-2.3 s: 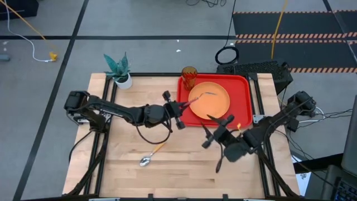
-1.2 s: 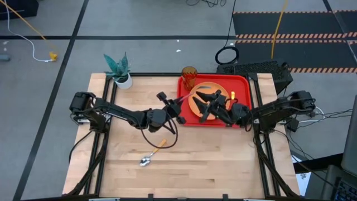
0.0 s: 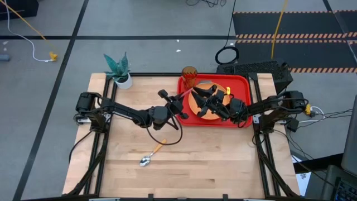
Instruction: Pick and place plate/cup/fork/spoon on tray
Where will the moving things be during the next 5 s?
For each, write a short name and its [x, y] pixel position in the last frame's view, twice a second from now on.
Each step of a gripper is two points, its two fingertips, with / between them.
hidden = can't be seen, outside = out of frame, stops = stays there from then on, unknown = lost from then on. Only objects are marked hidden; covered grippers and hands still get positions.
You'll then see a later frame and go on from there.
fork with pink handle: [195, 87] [195, 87] [195, 87] [196, 88] [197, 88] [199, 89] [200, 90] [209, 96] [218, 102] [226, 104] [234, 106]
robot's left gripper: [184, 92]/[185, 93] [183, 92]/[184, 92] [185, 94]/[185, 94] [185, 94]/[186, 95] [185, 94]/[185, 95] [185, 94]/[188, 98] [180, 95]/[186, 102] [172, 91]/[177, 98] stops
robot's right gripper: [193, 90]/[195, 87] [192, 92]/[193, 91] [191, 94]/[195, 89] [194, 90]/[195, 88] [194, 89]/[194, 88] [195, 88]/[195, 87] [199, 88]/[200, 88] [212, 95]/[212, 95] [215, 104]/[215, 104] [233, 94]/[233, 93] [234, 101]/[235, 101]

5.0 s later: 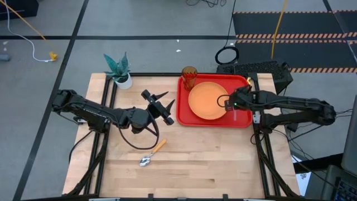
robot's left gripper: [169, 92]/[175, 99] [169, 93]/[175, 100] [169, 93]/[175, 100] [169, 93]/[175, 100] [169, 93]/[175, 100] [169, 93]/[175, 101] [169, 94]/[175, 102] [170, 96]/[176, 104] [170, 100]/[175, 107] [167, 122]/[171, 130] [164, 150]/[167, 158]
robot's right gripper: [234, 101]/[235, 101] [232, 104]/[233, 104] [230, 101]/[231, 101] [230, 99]/[231, 99] [230, 98]/[232, 98] [230, 98]/[232, 98] [235, 104]/[237, 104] [232, 107]/[233, 107] [230, 105]/[231, 105] [226, 106]/[227, 106] [221, 105]/[221, 105]

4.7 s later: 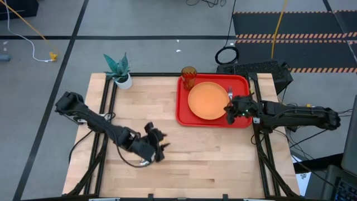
spoon with orange handle: [153, 153] [153, 153] [153, 153] [153, 153] [154, 154] [155, 154] [161, 149] [168, 142] [172, 140] stops
robot's left gripper: [167, 135]/[170, 143] [161, 153]/[164, 160] [154, 149]/[157, 156] [151, 150]/[154, 157] [150, 154]/[151, 157] [152, 154]/[153, 155] [159, 147]/[159, 148] [169, 140]/[169, 141] [173, 138]/[173, 139] stops
robot's right gripper: [224, 108]/[224, 107] [220, 104]/[220, 104] [220, 104]/[220, 104] [220, 104]/[220, 104] [220, 104]/[220, 103] [219, 106]/[219, 106] [208, 122]/[208, 118] [194, 135]/[194, 126] [184, 139]/[184, 131] [183, 138]/[183, 132] [183, 136]/[183, 134]

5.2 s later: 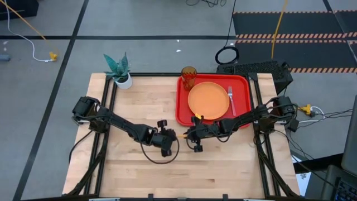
spoon with orange handle: [172, 137] [188, 126] [208, 115] [230, 102] [241, 98] [243, 101] [240, 106] stops
robot's left gripper: [174, 136]/[174, 138] [173, 126]/[174, 132] [170, 118]/[172, 124] [169, 119]/[170, 125] [170, 118]/[171, 124] [170, 118]/[171, 124] [170, 118]/[171, 124] [173, 116]/[174, 123] stops
robot's right gripper: [183, 136]/[183, 134] [189, 130]/[189, 128] [213, 119]/[215, 117] [233, 106]/[234, 105] [243, 100]/[246, 100] [245, 102]/[247, 101] [241, 107]/[243, 106] [243, 106]/[245, 106] [240, 106]/[242, 106] [241, 105]/[244, 105] [242, 109]/[244, 109]

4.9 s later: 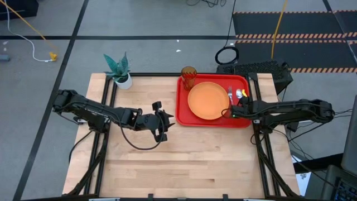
robot's right gripper: [242, 109]/[245, 108] [242, 110]/[244, 110] [240, 108]/[245, 108] [239, 107]/[242, 107] [239, 106]/[239, 105] [239, 105]/[240, 105] [238, 105]/[239, 104] [237, 102]/[238, 102] [232, 99]/[233, 99] [235, 107]/[235, 107] [234, 107]/[235, 106]

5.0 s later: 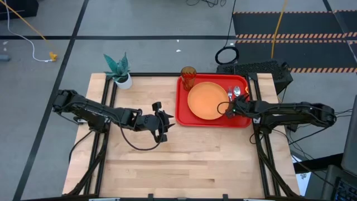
robot's left gripper: [174, 117]/[175, 123] [174, 116]/[175, 123] [165, 121]/[166, 125] [164, 124]/[164, 124] [157, 122]/[157, 122] [151, 123]/[151, 123] [146, 123]/[146, 124] [144, 122]/[144, 122] [143, 118]/[143, 119] stops
robot's right gripper: [234, 107]/[235, 106] [223, 96]/[224, 96] [211, 110]/[211, 110] [213, 122]/[213, 122] [217, 122]/[217, 122] [220, 123]/[220, 122] [221, 122]/[221, 122] [222, 122]/[222, 121] [225, 120]/[225, 120] [225, 121]/[225, 120] [224, 116]/[224, 116]

